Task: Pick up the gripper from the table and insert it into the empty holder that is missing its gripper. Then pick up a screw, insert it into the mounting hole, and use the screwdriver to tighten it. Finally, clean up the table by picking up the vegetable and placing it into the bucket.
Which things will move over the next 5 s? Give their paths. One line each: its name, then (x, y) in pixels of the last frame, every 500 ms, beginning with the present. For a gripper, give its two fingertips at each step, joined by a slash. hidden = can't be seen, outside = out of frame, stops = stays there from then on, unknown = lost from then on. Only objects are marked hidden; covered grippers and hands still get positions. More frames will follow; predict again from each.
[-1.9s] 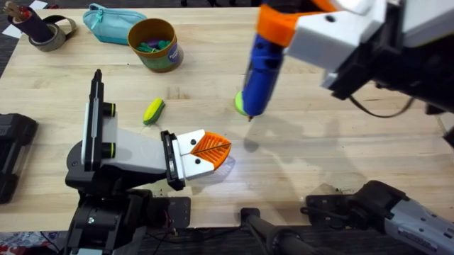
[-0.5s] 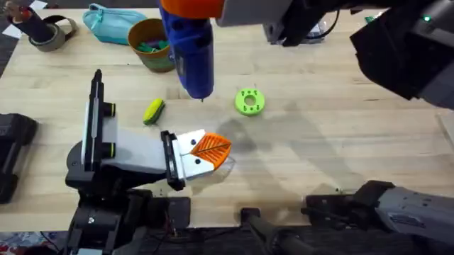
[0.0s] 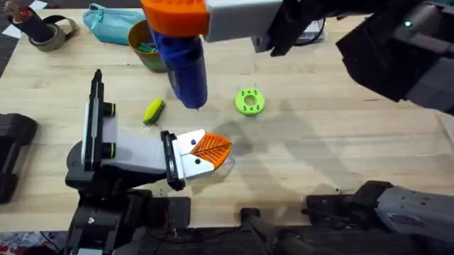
blue electric screwdriver: (177, 35) (167, 41) (161, 48) (160, 59) (158, 70) (154, 79) (155, 76) (157, 73) stops
right gripper: (143, 6)/(155, 0) (129, 16)/(140, 0) (131, 33)/(138, 0) (138, 55)/(143, 15) (142, 76)/(145, 32) (139, 90)/(142, 46) (139, 86)/(142, 43) (142, 80)/(145, 40) stops

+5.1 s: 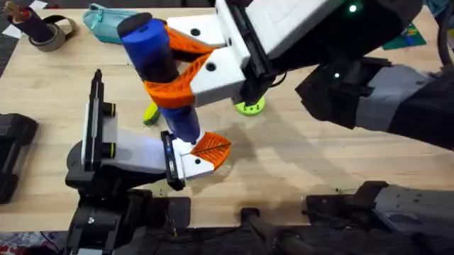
blue electric screwdriver: (160, 76) (160, 76) (160, 77) (160, 78) (160, 78) (160, 79) (160, 79) (158, 72) (155, 53) (152, 34) (194, 29)
right gripper: (145, 83)/(148, 43) (145, 83)/(148, 43) (145, 84)/(148, 43) (145, 84)/(148, 44) (145, 85)/(148, 44) (145, 85)/(148, 45) (145, 86)/(148, 45) (140, 74)/(144, 38) (129, 44)/(136, 19) (117, 14)/(128, 0) (159, 10)/(176, 0)

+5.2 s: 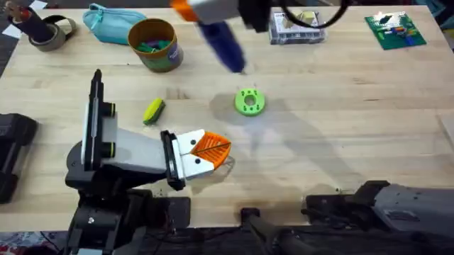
blue electric screwdriver: (211, 27) (260, 63) (291, 67) (310, 79) (311, 91) (312, 96) (313, 98) stops
left gripper: (231, 142)/(231, 144) (231, 142)/(231, 144) (231, 142)/(231, 144) (231, 142)/(231, 144) (231, 142)/(231, 144) (228, 136)/(232, 147) (224, 125)/(235, 151) (221, 113)/(238, 156) (190, 72)/(221, 101) (167, 76)/(174, 98) (162, 83)/(163, 102)
right gripper: (175, 8)/(195, 0) (236, 65)/(247, 35) (270, 65)/(279, 44) (289, 75)/(299, 60) (289, 89)/(299, 75) (288, 95)/(298, 78) (289, 97)/(300, 75) (290, 98)/(301, 71) (292, 55)/(310, 30) (301, 80)/(340, 47) (304, 92)/(347, 58)

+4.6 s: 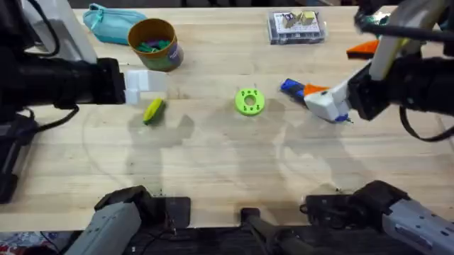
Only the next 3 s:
blue electric screwdriver: (315, 101) (315, 101) (315, 101) (315, 101) (313, 103) (307, 109) (302, 113)
left gripper: (163, 79)/(163, 101) (162, 84)/(163, 103) (162, 86)/(162, 104) (162, 88)/(162, 105) (156, 90)/(162, 104) (139, 90)/(163, 96) (126, 91)/(163, 90)
right gripper: (304, 89)/(347, 54) (304, 93)/(346, 59) (305, 96)/(346, 62) (305, 95)/(347, 62) (309, 93)/(351, 65) (317, 90)/(358, 70) (323, 86)/(364, 74)

